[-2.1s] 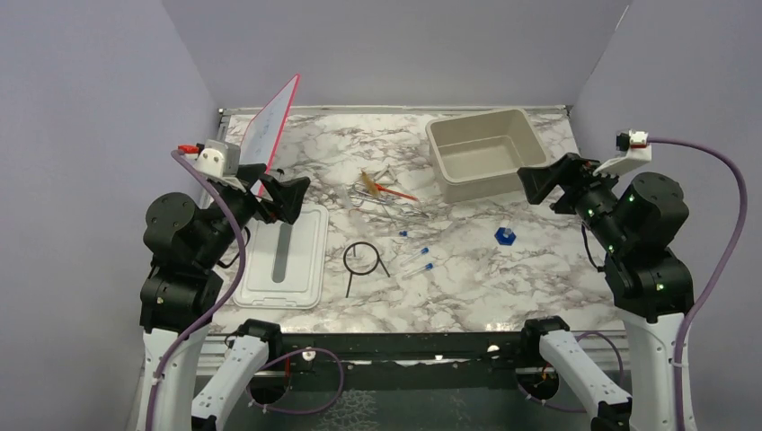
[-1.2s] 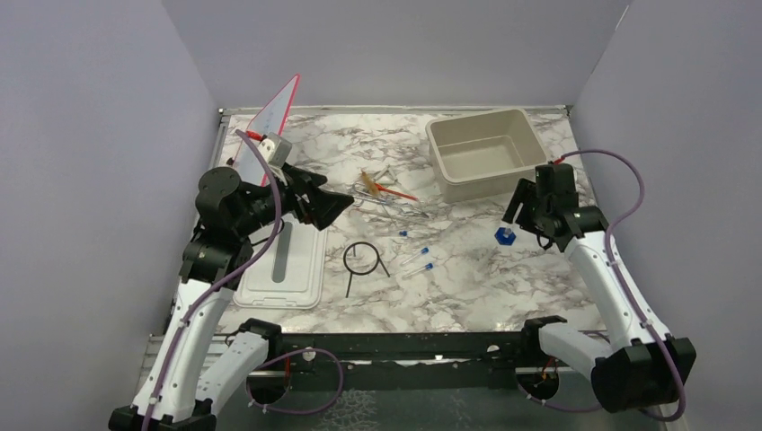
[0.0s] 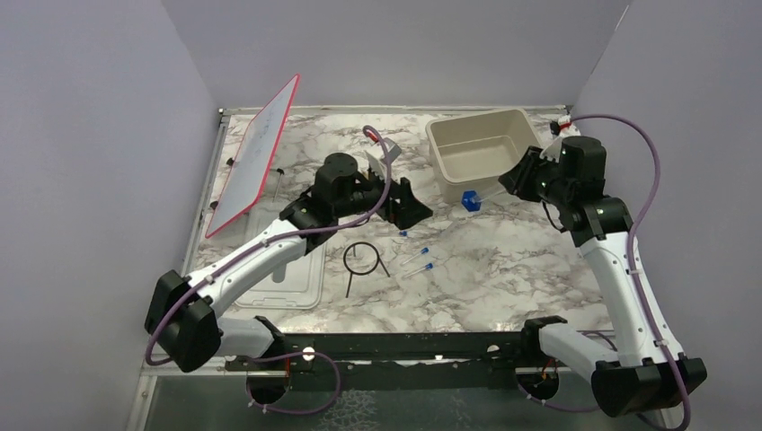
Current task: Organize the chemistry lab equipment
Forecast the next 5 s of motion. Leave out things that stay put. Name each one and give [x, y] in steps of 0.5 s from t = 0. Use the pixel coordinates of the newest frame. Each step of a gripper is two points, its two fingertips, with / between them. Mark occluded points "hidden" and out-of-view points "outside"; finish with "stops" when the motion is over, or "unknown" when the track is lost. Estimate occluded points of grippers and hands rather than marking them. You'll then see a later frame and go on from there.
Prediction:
graduated cylinder with blue base: [487, 195] [455, 216] [441, 225] [445, 222] [461, 199] [463, 199] [463, 179] [462, 150] stops
robot's left gripper: [411, 193]/[432, 211] [433, 193]/[444, 216] [443, 218]/[446, 230] [447, 229]/[449, 234] [459, 211]/[462, 214] [460, 212]/[463, 215] [427, 173]/[448, 186] [376, 166]/[404, 179] [378, 176]/[405, 190] stops
robot's right gripper: [501, 178]/[507, 180] [465, 200]/[469, 200] [461, 200]/[464, 200] [457, 198]/[465, 200] [461, 192]/[469, 197] [456, 194]/[459, 196] [463, 167]/[466, 170] [470, 136]/[472, 141] [468, 136]/[469, 140] [465, 142]/[467, 147] [464, 141]/[468, 155]

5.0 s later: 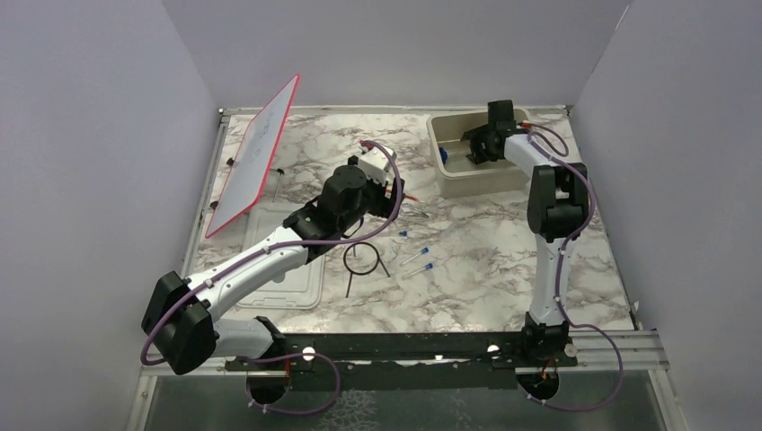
clear bag of plastic pipettes: hidden hidden [351, 211] [351, 211] [354, 211] [385, 174] [438, 130] [457, 151] [459, 158] stops
robot's left gripper: [377, 180]/[403, 193] [368, 174]/[396, 186] [319, 148]/[354, 155] [298, 148]/[335, 151] [300, 150]/[337, 152] [298, 150]/[335, 152] [316, 159]/[350, 163] [342, 175]/[373, 181] [354, 182]/[384, 189] [355, 183]/[385, 190] [348, 179]/[378, 185]
robot's right gripper: [464, 141]/[468, 155] [474, 114]/[483, 128] [377, 157]/[393, 157] [346, 208]/[359, 204] [346, 212]/[351, 210] [352, 180]/[358, 179] [456, 122]/[459, 126] [469, 144]/[470, 149] [464, 143]/[467, 157] [468, 131]/[476, 150] [443, 119]/[456, 126]

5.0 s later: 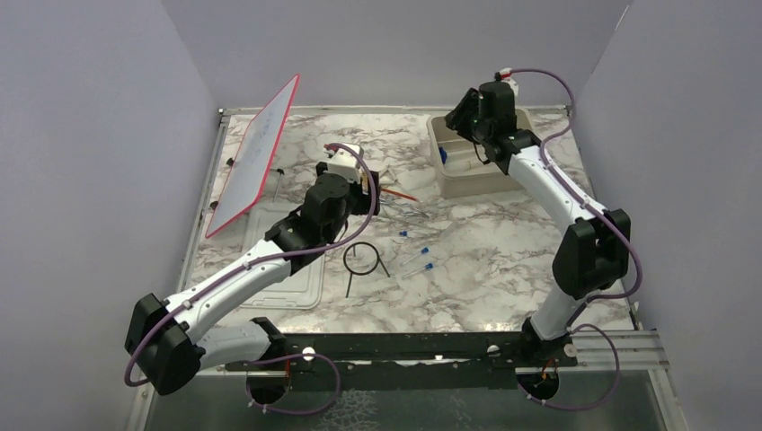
tan bristle test tube brush: [375, 191] [375, 191] [375, 191] [377, 190] [384, 183] [395, 169] [405, 154] [428, 138] [468, 128] [474, 142] [479, 154]
robot's left gripper: [348, 180]/[379, 185] [318, 171]/[349, 170] [317, 171]/[348, 169] [318, 171]/[349, 170] [330, 176]/[361, 176] [392, 191]/[408, 195] [406, 198]/[406, 198] [392, 196]/[411, 204] [368, 175]/[395, 183] [358, 179]/[386, 188] [356, 180]/[384, 189]
robot's right gripper: [445, 119]/[458, 126] [379, 179]/[382, 178] [379, 209]/[384, 208] [382, 207]/[382, 207] [386, 187]/[386, 187] [395, 168]/[395, 168] [398, 170]/[401, 171] [406, 162]/[406, 162] [475, 140]/[475, 140] [470, 140]/[470, 140] [468, 139]/[470, 146]

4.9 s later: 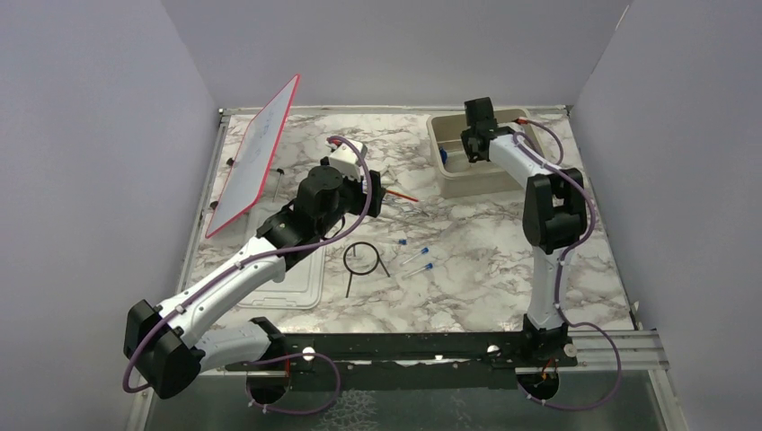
metal crucible tongs: [386, 201] [386, 201] [386, 201] [386, 201] [386, 201] [386, 201] [386, 203] [378, 172] [386, 160] stops
robot's left gripper: [356, 180]/[384, 189] [355, 180]/[383, 188] [339, 176]/[370, 182] [317, 167]/[349, 170] [317, 170]/[350, 173] [315, 171]/[349, 173] [315, 171]/[348, 173] [327, 175]/[359, 174] [349, 173]/[377, 167] [369, 159]/[383, 155] [379, 160]/[379, 160]
robot's right gripper: [468, 141]/[469, 144] [473, 131]/[478, 140] [430, 114]/[445, 118] [385, 191]/[388, 189] [396, 203]/[399, 200] [396, 211]/[399, 209] [397, 211]/[397, 211] [395, 180]/[395, 180] [410, 185]/[410, 185] [415, 184]/[415, 184] [410, 191]/[414, 184]

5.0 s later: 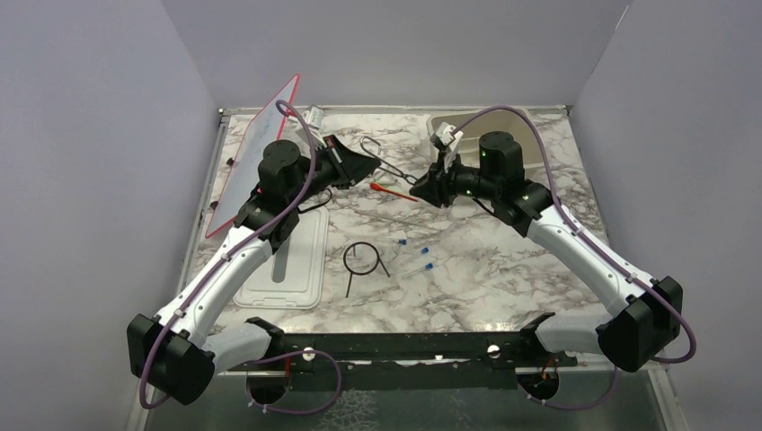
metal crucible tongs: [388, 161] [382, 133] [382, 114] [381, 111] [385, 118] [451, 120] [467, 144] [464, 149] [464, 152] [469, 156] [470, 156]
robot's left gripper: [379, 160]/[379, 160] [374, 134]/[374, 134] [373, 113]/[373, 113] [374, 111]/[374, 111] [366, 118]/[379, 124] [343, 128]/[366, 133] [340, 155]/[364, 159] [341, 159]/[364, 162] [341, 163]/[364, 166] stops
robot's right gripper: [410, 191]/[414, 184] [412, 149]/[424, 153] [402, 114]/[402, 142] [401, 107]/[399, 115] [413, 107]/[412, 113] [481, 106]/[481, 112] [500, 125]/[502, 130] [485, 139]/[486, 144] [485, 143]/[485, 151] [487, 131]/[491, 150] [465, 106]/[480, 115]

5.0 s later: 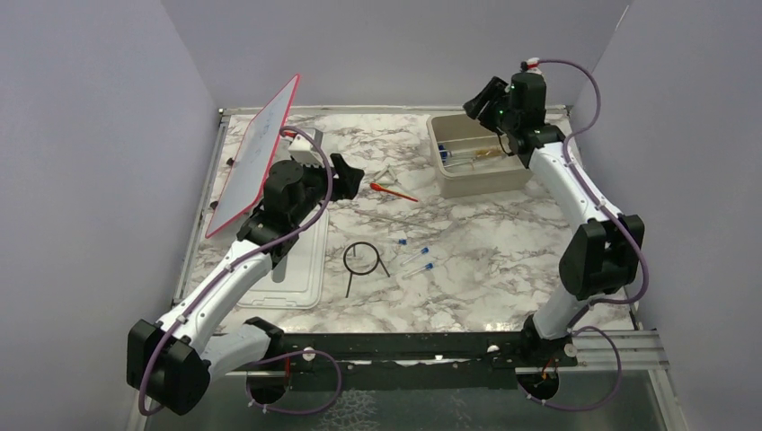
small white plastic packet: [413, 181] hidden hidden hidden hidden [407, 189] [411, 191] [426, 168] [475, 100] [483, 149] [469, 151]
robot's left gripper: [338, 168]/[362, 170] [322, 158]/[348, 159] [319, 162]/[346, 163] [321, 163]/[347, 164] [321, 164]/[347, 164] [321, 164]/[347, 164] [321, 166]/[347, 166] [322, 166]/[347, 166] [324, 166]/[349, 167] [328, 169]/[353, 169] [330, 171]/[355, 172]
robot's right gripper: [463, 107]/[478, 115] [382, 164]/[390, 160] [394, 184]/[403, 179] [404, 188]/[410, 184] [407, 196]/[410, 194] [414, 207]/[414, 206] [426, 205]/[427, 204] [430, 178]/[430, 178] [470, 124]/[471, 124] [478, 144]/[479, 145] [467, 143]/[467, 144]

